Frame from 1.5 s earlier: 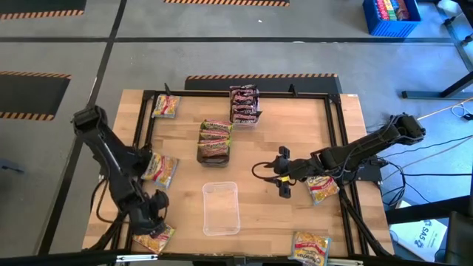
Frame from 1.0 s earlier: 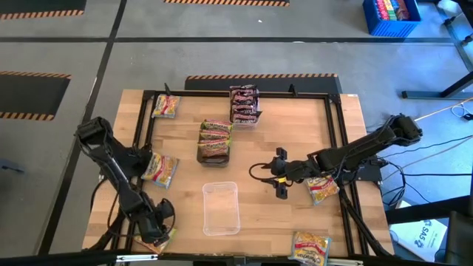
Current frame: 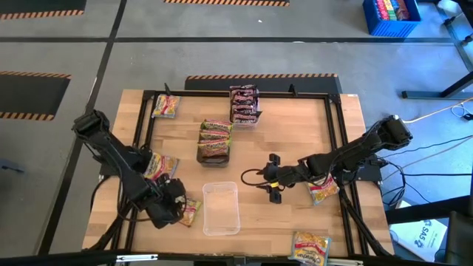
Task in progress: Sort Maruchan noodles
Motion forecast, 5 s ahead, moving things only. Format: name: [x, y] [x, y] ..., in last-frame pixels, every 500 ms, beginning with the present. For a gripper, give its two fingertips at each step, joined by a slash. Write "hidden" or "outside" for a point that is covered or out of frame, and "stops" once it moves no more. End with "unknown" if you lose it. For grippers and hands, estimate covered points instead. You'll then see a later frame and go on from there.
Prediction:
robot's left gripper: [182, 194]/[185, 203] [173, 178]/[177, 187] [170, 178]/[175, 185] [171, 188]/[177, 197] [165, 195]/[171, 205] [171, 200]/[177, 206] [175, 202]/[180, 209] [179, 199]/[183, 205] [181, 199]/[183, 202] [183, 200]/[184, 201] [185, 200]/[186, 201]

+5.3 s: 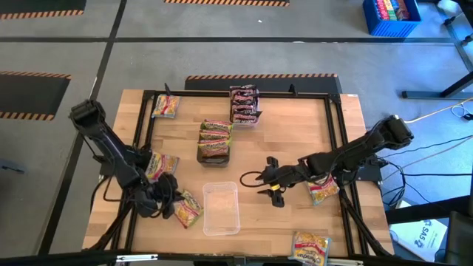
green and yellow noodle packet: [186, 209] [191, 194] [198, 179] [214, 173] [227, 174] [227, 175] [227, 174] [228, 171] [229, 170] [230, 171] [232, 173]
robot's left gripper: [185, 198]/[185, 199] [186, 186]/[186, 187] [191, 168]/[192, 169] [207, 165]/[208, 166] [220, 166]/[221, 167] [221, 164]/[222, 165] [220, 163]/[221, 164] [220, 162]/[221, 163] [222, 164]/[222, 165] [222, 164]/[223, 169] [214, 170]/[214, 184]
robot's right gripper: [257, 192]/[256, 180] [259, 182]/[259, 171] [264, 170]/[264, 159] [257, 172]/[257, 161] [248, 178]/[248, 168] [237, 181]/[238, 164] [242, 188]/[241, 171] [236, 184]/[235, 167] [229, 177]/[229, 166] [229, 174]/[229, 169] [233, 177]/[233, 172]

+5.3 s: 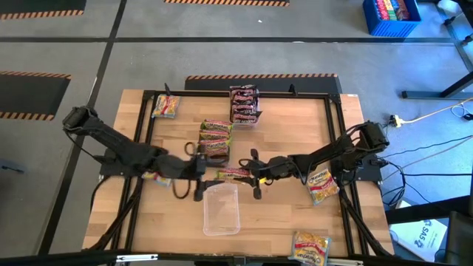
green and yellow noodle packet: [233, 175] [234, 176] [234, 174] [234, 176] [231, 174] [225, 168] [214, 151] [214, 151] [211, 153] stops
robot's left gripper: [225, 168]/[224, 181] [237, 168]/[236, 180] [232, 166]/[233, 177] [231, 174]/[231, 180] [230, 174]/[230, 179] [224, 168]/[224, 172] [213, 148]/[213, 152] [212, 149]/[212, 154] [210, 151]/[211, 157] [209, 141]/[211, 150] [206, 159]/[208, 168]
robot's right gripper: [234, 178]/[234, 173] [234, 179]/[234, 174] [234, 179]/[234, 173] [234, 178]/[234, 173] [232, 178]/[232, 172] [238, 175]/[239, 164] [249, 177]/[250, 166] [248, 177]/[249, 166] [249, 177]/[250, 166] [249, 177]/[250, 166] [253, 179]/[253, 168]

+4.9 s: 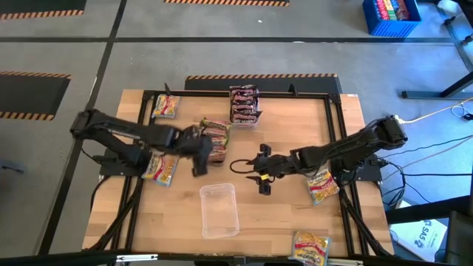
blue and yellow noodle packet: [321, 186] [321, 186] hidden hidden [292, 179] [290, 180] [290, 180] [292, 180] [288, 181] [284, 182] [282, 183]
robot's left gripper: [207, 149]/[209, 158] [206, 181]/[208, 192] [208, 185]/[209, 195] [208, 183]/[210, 193] [208, 183]/[210, 193] [208, 183]/[210, 193] [234, 190]/[234, 200] [267, 193]/[267, 203] [276, 181]/[277, 190] [270, 177]/[271, 186] [269, 177]/[270, 186]
robot's right gripper: [246, 177]/[247, 166] [287, 190]/[289, 179] [318, 191]/[324, 183] [294, 192]/[299, 184] [275, 185]/[279, 175] [286, 177]/[291, 167] [299, 183]/[303, 173] [302, 178]/[308, 169] [296, 176]/[302, 170] [290, 183]/[294, 177] [291, 183]/[298, 177]

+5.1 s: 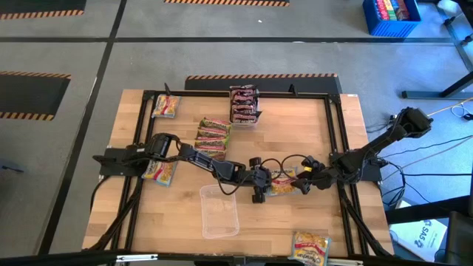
blue and yellow noodle packet: [282, 183] [281, 184] [280, 186] [281, 189] [281, 189] [281, 190] [281, 190] [281, 190] [281, 190] [279, 190] [275, 191]
robot's left gripper: [269, 177]/[270, 186] [270, 178]/[270, 186] [270, 179]/[271, 188] [271, 178]/[272, 187] [271, 178]/[272, 187] [271, 178]/[272, 187] [271, 178]/[272, 187] [270, 179]/[271, 188] [265, 179]/[266, 189] [243, 180]/[243, 191] [236, 183]/[237, 194]
robot's right gripper: [290, 183]/[297, 176] [285, 183]/[291, 176] [281, 187]/[285, 178] [281, 189]/[285, 180] [280, 189]/[285, 180] [279, 188]/[281, 183] [279, 188]/[280, 184] [279, 188]/[280, 184] [278, 189]/[280, 184] [278, 189]/[278, 185] [273, 192]/[273, 188]

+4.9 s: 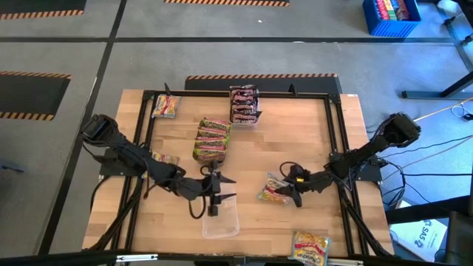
blue and yellow noodle packet: [276, 191] [268, 194] [259, 197] [253, 199] [250, 198] [250, 197] [247, 196] [236, 190] [222, 190] stops
robot's left gripper: [236, 183]/[237, 194] [238, 185]/[238, 197] [245, 181]/[244, 194] [256, 182]/[254, 196] [256, 186]/[256, 200] [254, 188]/[254, 198] [253, 190]/[253, 196] [232, 182]/[232, 188] [213, 187]/[213, 193] [216, 191]/[217, 197] [217, 186]/[218, 191]
robot's right gripper: [274, 190]/[274, 186] [266, 196]/[266, 190] [257, 202]/[256, 195] [254, 203]/[253, 196] [254, 200]/[253, 194] [253, 200]/[253, 193] [256, 208]/[253, 196] [275, 217]/[271, 201] [277, 215]/[274, 199] stops

